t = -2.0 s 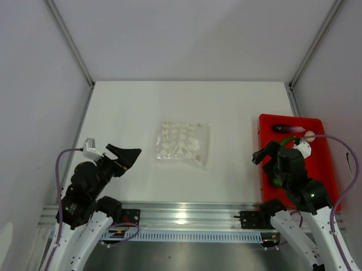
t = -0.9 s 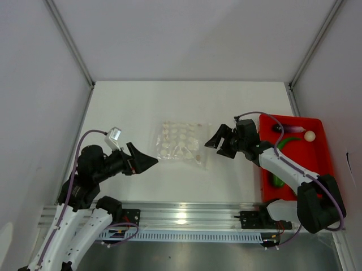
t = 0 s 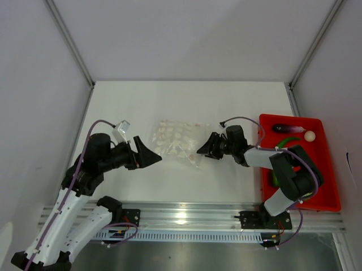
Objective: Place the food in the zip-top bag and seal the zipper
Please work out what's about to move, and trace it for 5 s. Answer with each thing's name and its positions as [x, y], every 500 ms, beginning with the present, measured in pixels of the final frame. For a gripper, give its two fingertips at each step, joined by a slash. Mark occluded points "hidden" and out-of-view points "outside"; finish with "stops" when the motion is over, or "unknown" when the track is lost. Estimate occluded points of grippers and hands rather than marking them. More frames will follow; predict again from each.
clear dotted zip-top bag: [181, 142] [175, 142] [175, 142] [175, 142] [175, 142] [175, 142] [174, 142] [180, 146] [188, 153] [192, 156] [199, 147]
robot's left gripper: [149, 159]/[161, 157] [157, 133]/[171, 131] [167, 146]/[183, 149] [179, 144]/[193, 150] [190, 141]/[202, 148] [187, 145]/[196, 151] [188, 148]/[188, 148] [192, 144]/[192, 144] [199, 157]/[199, 157] [206, 156]/[206, 156] [206, 139]/[206, 139]
robot's right gripper: [197, 152]/[201, 154] [192, 143]/[192, 143] [208, 147]/[213, 148] [234, 144]/[244, 149] [240, 155]/[250, 160] [241, 156]/[251, 161] [242, 157]/[251, 162] [234, 162]/[243, 167] [219, 156]/[227, 162] [213, 153]/[218, 157] [220, 155]/[220, 155]

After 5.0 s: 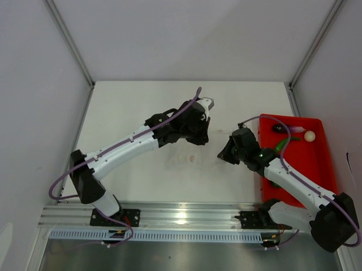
clear dotted zip-top bag: [199, 147] [201, 145] [204, 140] [203, 138] [199, 141] [196, 144] stops
purple eggplant: [288, 129] [288, 129] [288, 129] hidden [288, 129] [288, 129] [288, 129] [288, 129] [288, 128] [280, 124] [242, 125]
robot's left gripper: [207, 140]/[207, 140] [206, 136]/[206, 136] [208, 129]/[208, 129] [206, 129]/[206, 129] [204, 133]/[204, 133] [201, 138]/[201, 138] stops
robot's right gripper: [219, 155]/[219, 155] [222, 149]/[226, 150] [226, 140]/[240, 144] [259, 124]/[274, 134] [278, 123]/[283, 137] [283, 126]/[286, 136] [282, 129]/[285, 139] [283, 126]/[286, 137] [283, 125]/[285, 133] [277, 120]/[281, 127] [234, 128]/[240, 133]

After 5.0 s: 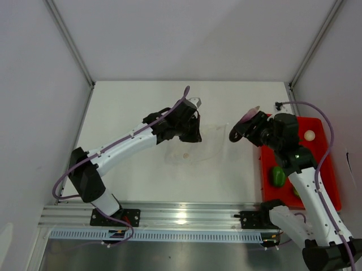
purple eggplant: [244, 124] [228, 135] [222, 138] [216, 141] [215, 143] [215, 148] [213, 153] [214, 148] [215, 142] [192, 146] [186, 151]
robot's left gripper: [201, 140]/[201, 140] [204, 138]/[204, 138] [206, 139]/[206, 139] [207, 139]/[207, 139] [207, 139]/[207, 139] [205, 142]/[205, 142] [205, 139]/[205, 139] [206, 143]/[206, 143] stops
robot's right gripper: [236, 126]/[243, 131] [216, 137]/[223, 142] [215, 138]/[221, 144] [208, 142]/[215, 147] [209, 147]/[217, 150] [208, 153]/[215, 156] [209, 158]/[215, 160] [208, 150]/[214, 155] [213, 142]/[219, 147] [212, 144]/[222, 151] [256, 123]/[267, 133]

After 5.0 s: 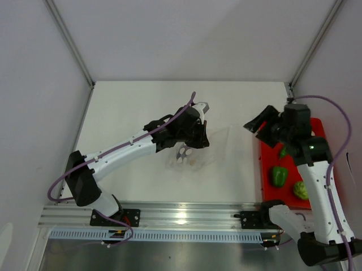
green bell pepper: [278, 176] [278, 176] [278, 176] [277, 175] [279, 172] [281, 170] [281, 170] [265, 135] [217, 133] [207, 147] [209, 154]
robot's left gripper: [208, 144]/[208, 144] [204, 147]/[204, 147] [201, 148]/[201, 148] [200, 146]/[200, 146] [199, 145]/[199, 145] [199, 146]/[199, 146] [199, 146]/[199, 146] [199, 145]/[199, 145] stops
robot's right gripper: [245, 126]/[256, 135] [276, 152]/[288, 165] [271, 166]/[285, 182] [270, 169]/[282, 183] [273, 168]/[281, 178] [277, 164]/[291, 178] [278, 166]/[289, 176] [263, 130]/[275, 140] [211, 130]/[226, 136] [201, 143]/[216, 147] [204, 152]/[219, 156]

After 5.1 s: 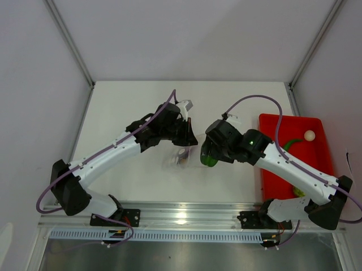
clear dotted zip-top bag: [191, 151] [196, 156] [196, 155] stops
purple eggplant: [183, 156] [192, 164] [187, 164] stops
green bell pepper: [209, 155] [208, 146] [197, 158] stops
round light-green vegetable: [303, 190] [303, 190] [303, 190] [303, 190] [303, 190] [303, 190] [303, 190] hidden hidden [299, 169] [236, 129]
robot's right gripper: [204, 152]/[219, 156] [202, 142]/[217, 147] [203, 142]/[223, 148] [267, 113]/[284, 130] [300, 144]/[311, 163] [304, 171]/[310, 191] [305, 173]/[310, 193] [303, 179]/[306, 198] [301, 181]/[305, 196] [304, 164]/[310, 180] [227, 124]/[243, 130]

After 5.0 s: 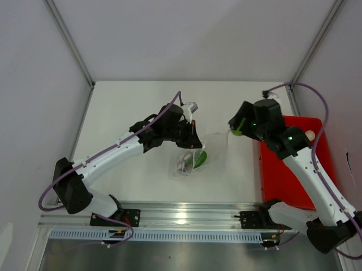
purple eggplant: [187, 163] [183, 161] [182, 161] [182, 160] [180, 158] [180, 158] stops
green bell pepper: [199, 159] [195, 159] [194, 158] [193, 158] [192, 156] [192, 156] [191, 154] stops
round light-green vegetable: [239, 127] [211, 145] [209, 151] [207, 157] [201, 158] [199, 159] [199, 157] stops
long green chili pepper: hidden [289, 146] [289, 146] [289, 146] [289, 146] [289, 146] [289, 146] [287, 145] [258, 138] [224, 137] [210, 164]
robot's left gripper: [201, 146]/[201, 146] [199, 148]/[199, 148] [200, 146]/[200, 146] [200, 145]/[200, 145] [200, 145]/[200, 145] [200, 145]/[200, 145] [198, 141]/[198, 141] [196, 139]/[196, 139] stops
robot's right gripper: [232, 122]/[248, 129] [202, 144]/[219, 145] [198, 152]/[215, 151] [199, 150]/[220, 149] [259, 121]/[279, 134] [284, 143]/[297, 158] [278, 144]/[289, 154] [283, 148]/[286, 151] [279, 133]/[283, 136] [219, 143]/[222, 143] [208, 172]/[211, 171]

